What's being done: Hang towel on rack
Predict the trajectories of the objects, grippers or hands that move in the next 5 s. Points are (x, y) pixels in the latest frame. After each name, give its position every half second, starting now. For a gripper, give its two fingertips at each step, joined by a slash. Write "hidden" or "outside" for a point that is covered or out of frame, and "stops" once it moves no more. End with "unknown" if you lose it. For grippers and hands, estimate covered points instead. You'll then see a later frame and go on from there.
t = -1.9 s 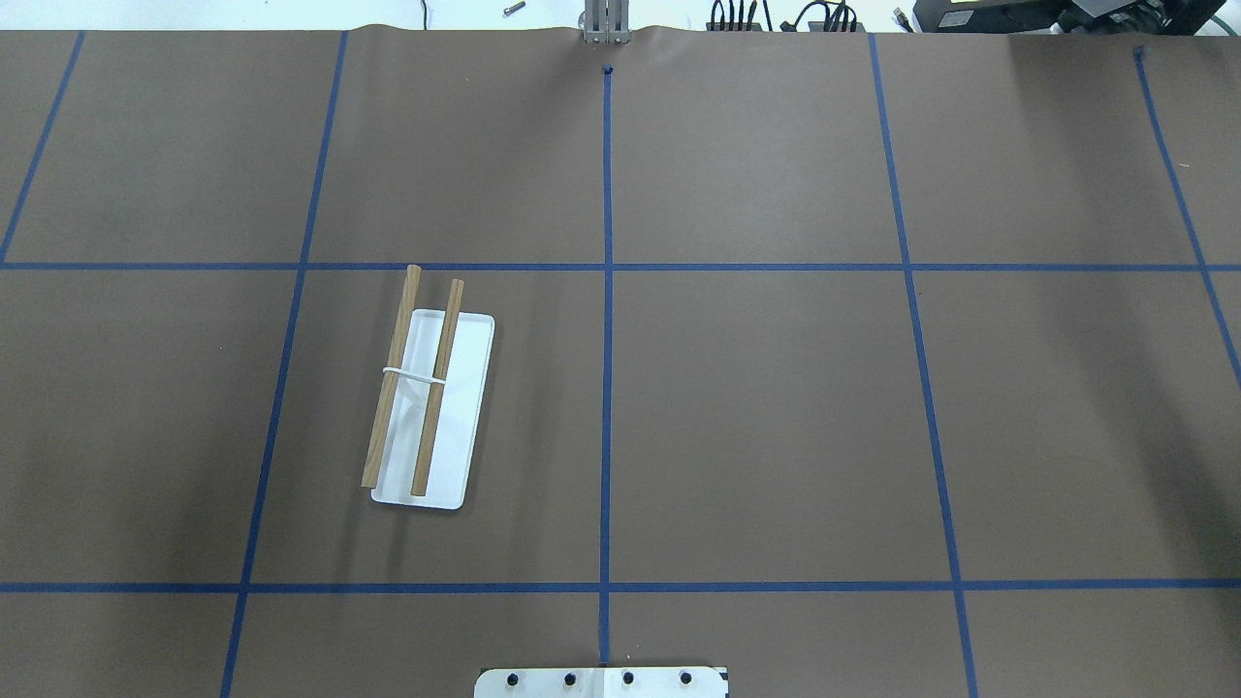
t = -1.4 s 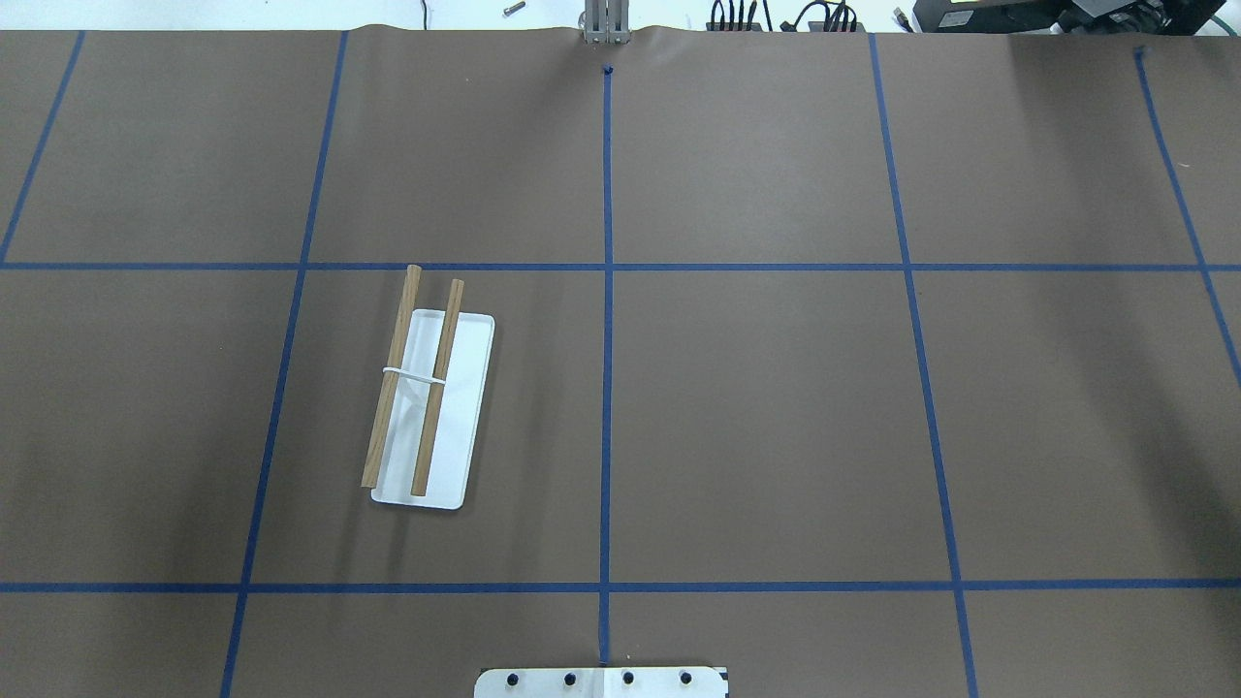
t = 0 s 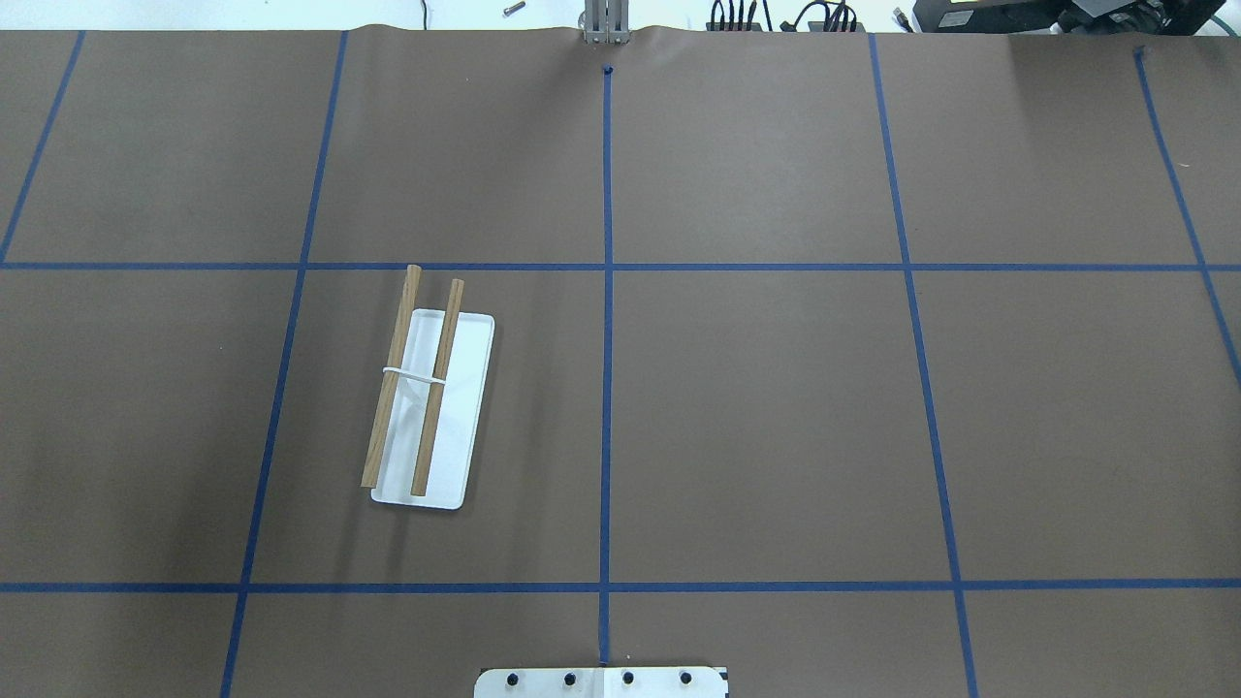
robot's left gripper: outside outside outside outside outside outside outside outside outside outside outside/(52, 84)
robot's right gripper: outside outside outside outside outside outside outside outside outside outside (1203, 86)/(1204, 87)

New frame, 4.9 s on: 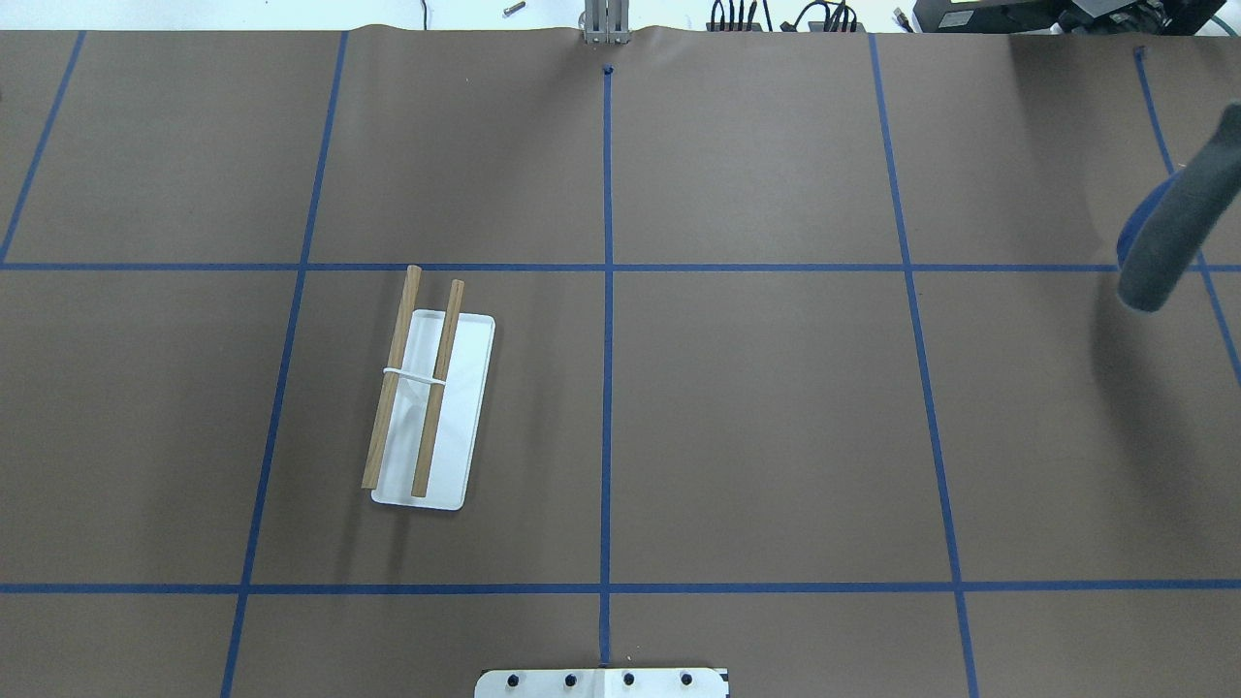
grey and blue towel: (1181, 213) (992, 158) (789, 130) (713, 95) (663, 71) (630, 67) (619, 73) (615, 72) (623, 72) (617, 153) (595, 185)
robot's left gripper: outside (123, 128)/(190, 90) (274, 158)/(326, 98) (405, 190)/(435, 107) (502, 202)/(504, 114) (535, 207)/(531, 117) (540, 196)/(533, 106) (549, 204)/(542, 114) (555, 198)/(548, 119) (558, 160)/(558, 156) (539, 137)/(539, 135)
robot's right gripper: outside (1018, 47)/(1019, 48) (818, 46)/(819, 48) outside/(740, 0) outside outside outside outside outside outside (730, 7)/(774, 81)

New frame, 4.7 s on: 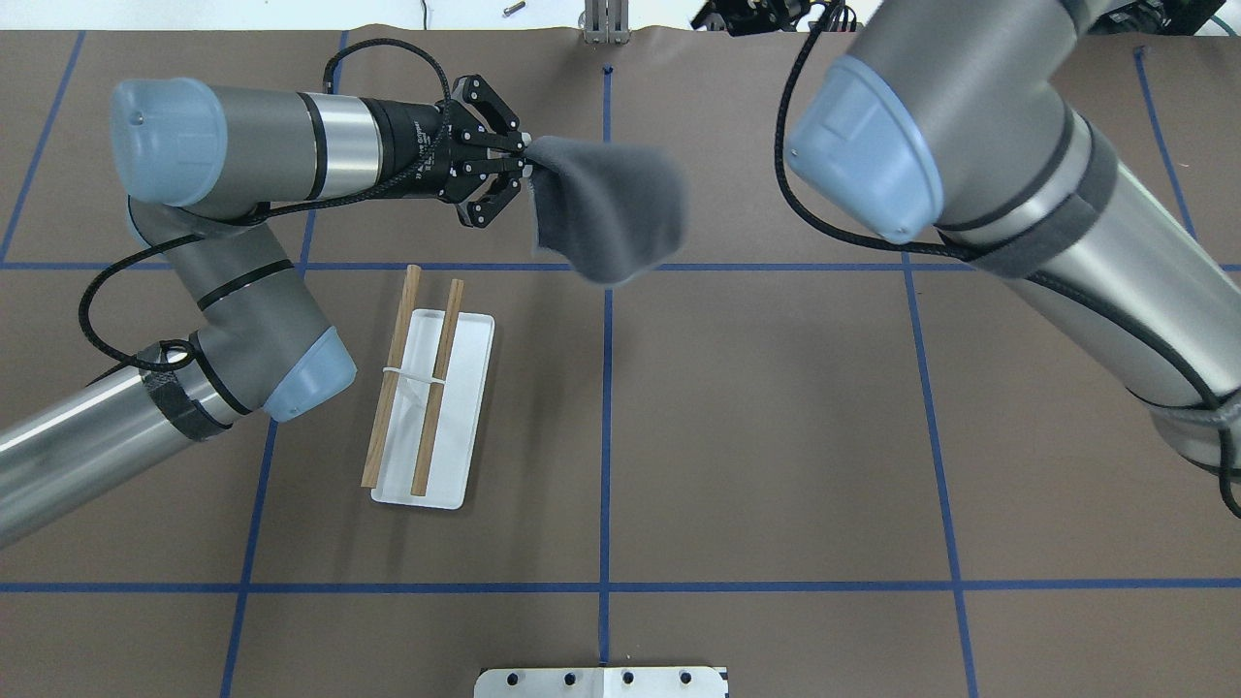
grey and blue towel: (611, 207) (583, 167) (514, 166) (485, 218) (578, 354) (496, 406) (440, 425) (415, 425) (397, 415) stops
robot's left gripper: (551, 156)/(551, 154) (522, 117)/(522, 115) (498, 120)/(500, 119) (497, 146)/(499, 146) (582, 277)/(584, 277) (495, 360)/(496, 360) (408, 379)/(409, 379) (359, 365)/(360, 365) (308, 334)/(309, 334) (303, 334)/(306, 334) (274, 335)/(311, 334)
robot's right gripper: outside/(701, 22) (747, 9)/(808, 103) (775, 16)/(844, 101) (834, 29)/(912, 94) (879, 59)/(955, 118) (899, 76)/(974, 132) (902, 79)/(978, 135) (902, 78)/(978, 134) (907, 83)/(982, 138) stops

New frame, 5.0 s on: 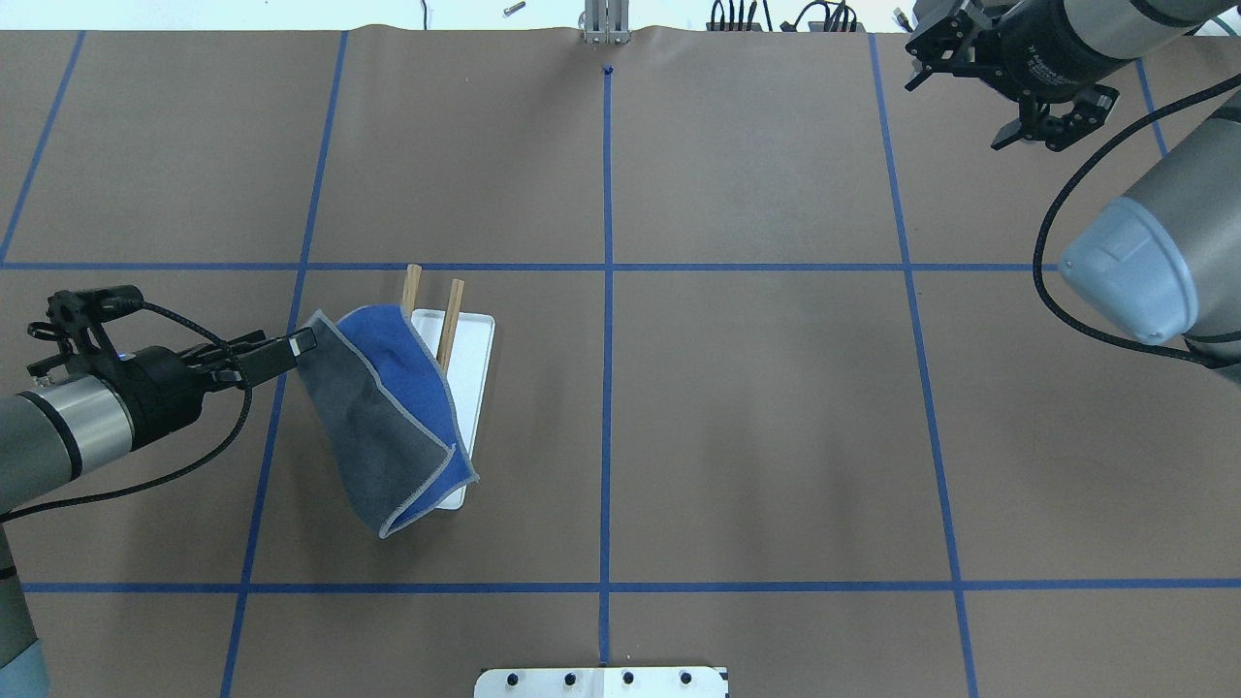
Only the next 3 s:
grey and blue towel: (388, 415) (396, 424) (404, 434) stops
robot's left gripper: (274, 335)/(311, 334) (250, 328)/(306, 324) (198, 276)/(254, 267) (6, 204)/(77, 206) outside outside outside
robot's right gripper: (910, 92)/(986, 144) (916, 102)/(992, 152) (946, 111)/(1025, 155) (1054, 136)/(1140, 163) (1198, 159)/outside outside outside

